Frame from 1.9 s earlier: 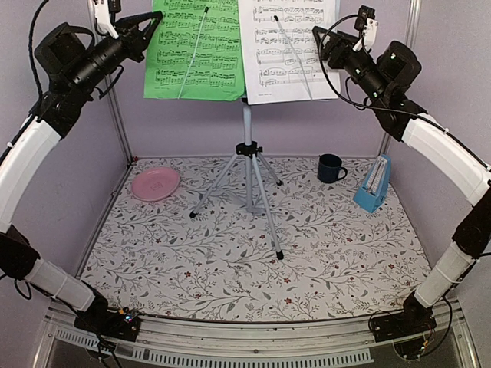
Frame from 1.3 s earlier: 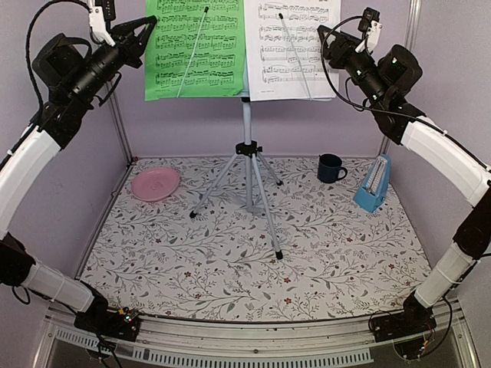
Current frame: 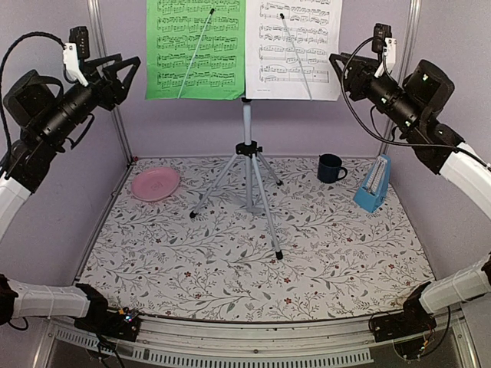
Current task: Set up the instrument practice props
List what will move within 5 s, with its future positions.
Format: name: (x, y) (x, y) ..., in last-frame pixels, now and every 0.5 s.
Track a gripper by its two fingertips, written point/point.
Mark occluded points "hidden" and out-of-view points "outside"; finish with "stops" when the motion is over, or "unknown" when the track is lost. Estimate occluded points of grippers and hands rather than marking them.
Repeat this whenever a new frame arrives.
robot's left gripper: (122, 57)/(139, 60) (131, 72)/(147, 75) (132, 73)/(147, 77) (130, 73)/(146, 76) (130, 89)/(150, 95) (143, 141)/(166, 147) (145, 154)/(168, 155) (145, 155)/(168, 156) (146, 158)/(169, 159) (145, 158)/(168, 159) (152, 166)/(174, 169)
robot's right gripper: (330, 57)/(340, 56) (299, 86)/(302, 85) (294, 83)/(297, 82) (283, 83)/(289, 81) (288, 74)/(309, 63) (348, 123)/(375, 125) (373, 143)/(399, 156) (377, 156)/(401, 168) (371, 166)/(393, 177) (373, 169)/(390, 177) (365, 168)/(383, 173)

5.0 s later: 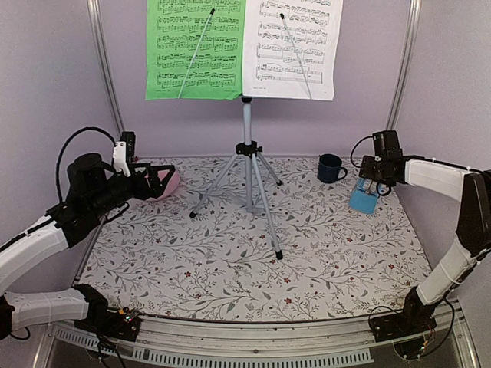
blue metronome: (367, 188) (347, 190) (317, 212) (288, 235) (277, 244) (275, 244) (274, 241) (273, 240) (271, 236) stops
clear metronome cover: (370, 179) (360, 182) (334, 201) (309, 221) (298, 229) (297, 229) (295, 225) (294, 224) (292, 219) stops
robot's left gripper: (152, 166)/(174, 169) (170, 182)/(190, 189) (194, 208)/(210, 226) (222, 244)/(234, 278) (250, 253)/(265, 288) (249, 250)/(266, 281) (245, 250)/(262, 278) (244, 249)/(263, 278) (243, 247)/(262, 276) stops
robot's right gripper: (365, 168)/(383, 173) (344, 174)/(361, 175) (313, 192)/(320, 182) (284, 231)/(285, 215) (277, 236)/(277, 219) (276, 235)/(276, 217) (275, 232)/(276, 214) (273, 229)/(276, 213) (272, 225)/(275, 209) stops

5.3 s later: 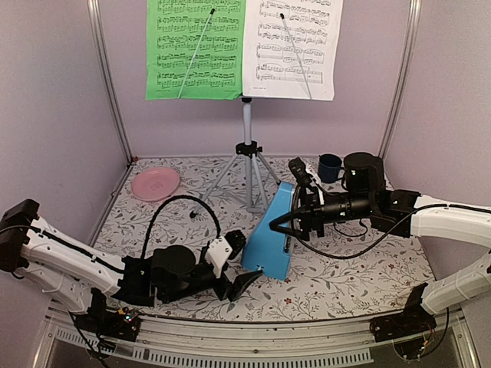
blue metronome: (271, 235) (270, 235) (270, 235) (270, 235) (269, 233) (256, 237) (234, 244) (232, 243) (232, 242) (232, 242) (228, 242)
clear metronome cover: (292, 219) (292, 219) (292, 219) (292, 219) (291, 217) (270, 225) (238, 234) (232, 235) (232, 235) (232, 235) (226, 234)
robot's left gripper: (243, 248)/(261, 273) (243, 248)/(260, 272) (242, 249)/(259, 272) (242, 249)/(259, 272) (241, 248)/(259, 275) (198, 229)/(222, 249) (176, 223)/(201, 231) (175, 225)/(201, 231) (182, 219)/(210, 223) (212, 216)/(249, 209) (212, 237)/(242, 231)
robot's right gripper: (270, 225)/(274, 209) (270, 224)/(274, 208) (270, 224)/(273, 209) (269, 224)/(273, 209) (269, 224)/(273, 208) (252, 228)/(262, 213) (218, 233)/(236, 220) (214, 230)/(237, 218) (218, 212)/(248, 200) (275, 184)/(301, 179) (283, 187)/(308, 183)

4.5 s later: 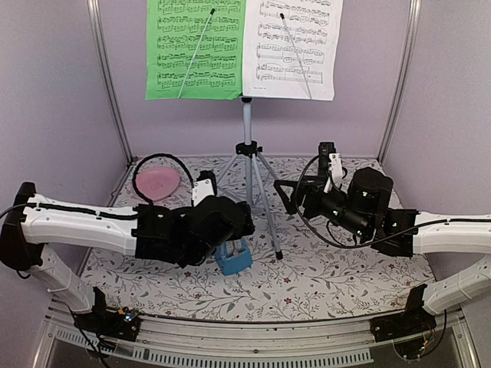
blue metronome: (232, 242) (228, 242) (220, 244) (221, 251) (225, 249) (220, 253) (219, 254) (219, 253) (224, 231) (220, 226) (217, 226)
clear metronome cover: (232, 235) (226, 234) hidden (214, 242) (218, 241) (211, 247) (210, 248) (212, 245) (221, 219) (219, 214) (215, 214)
robot's left gripper: (212, 216)/(249, 209) (212, 237)/(242, 231) (202, 237)/(226, 237) (209, 237)/(229, 246) (213, 232)/(232, 245) (207, 234)/(231, 251) (209, 223)/(236, 237) (216, 223)/(233, 233) (226, 179)/(248, 184) (216, 193)/(238, 200) (219, 191)/(241, 201)
robot's right gripper: (275, 184)/(301, 179) (283, 187)/(308, 183) (282, 188)/(306, 184) (254, 235)/(269, 222) (248, 260)/(258, 244) (248, 259)/(258, 242) (250, 261)/(262, 243) (251, 260)/(262, 241) (246, 258)/(259, 238) (244, 250)/(258, 234) (240, 256)/(250, 240)

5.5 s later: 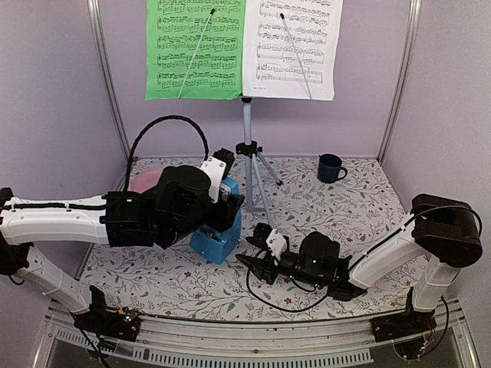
blue metronome: (218, 224) (219, 224) (217, 227) (220, 226) (222, 231) (234, 251) (257, 265) (265, 268) (263, 268) stops
clear metronome cover: (216, 212) (217, 214) (215, 216) (211, 218) (214, 225) (227, 245) (249, 259) (255, 262) (253, 262) stops
robot's left gripper: (220, 187)/(242, 198) (223, 188)/(245, 200) (220, 190)/(241, 202) (217, 190)/(238, 202) (219, 196)/(239, 209) (238, 220)/(254, 236) (270, 240)/(280, 259) (275, 231)/(290, 263) (255, 235)/(266, 262) (246, 233)/(260, 256) (250, 230)/(262, 249)
robot's right gripper: (236, 256)/(246, 240) (235, 245)/(241, 238) (238, 242)/(238, 242) (243, 236)/(243, 236) (244, 238)/(250, 233) (260, 251)/(276, 232) (295, 226)/(313, 212) (296, 218)/(315, 207) (272, 226)/(289, 213) (261, 234)/(277, 223) (259, 236)/(274, 225)

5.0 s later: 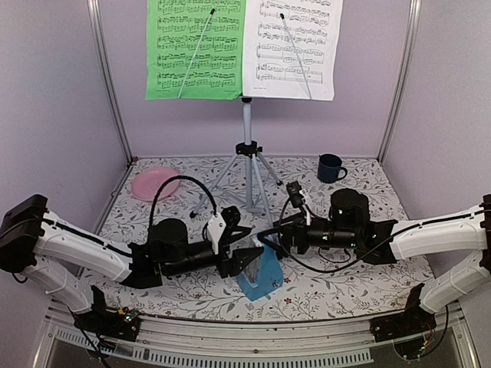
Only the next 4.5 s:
blue metronome: (260, 269) (259, 269) (258, 269) (258, 269) (259, 269) (259, 269) (259, 267) (257, 262) (256, 261) (254, 259)
clear metronome cover: (250, 261) (249, 261) (246, 262) (244, 262) (248, 262) (249, 262) (245, 260) (212, 246) (183, 249) (168, 255)
robot's left gripper: (251, 230)/(262, 249) (252, 235)/(261, 248) (249, 238)/(256, 252) (244, 240)/(251, 254) (254, 238)/(261, 252) (254, 240)/(261, 254) (249, 241)/(256, 256) (213, 217)/(222, 228) (179, 231)/(190, 235) (169, 230)/(182, 233)
robot's right gripper: (259, 236)/(274, 225) (256, 235)/(271, 224) (255, 238)/(268, 226) (254, 239)/(267, 225) (251, 241)/(264, 232) (259, 244)/(266, 240) (266, 243)/(270, 242) (270, 253)/(281, 252) (275, 258)/(288, 255) (275, 260)/(283, 258)

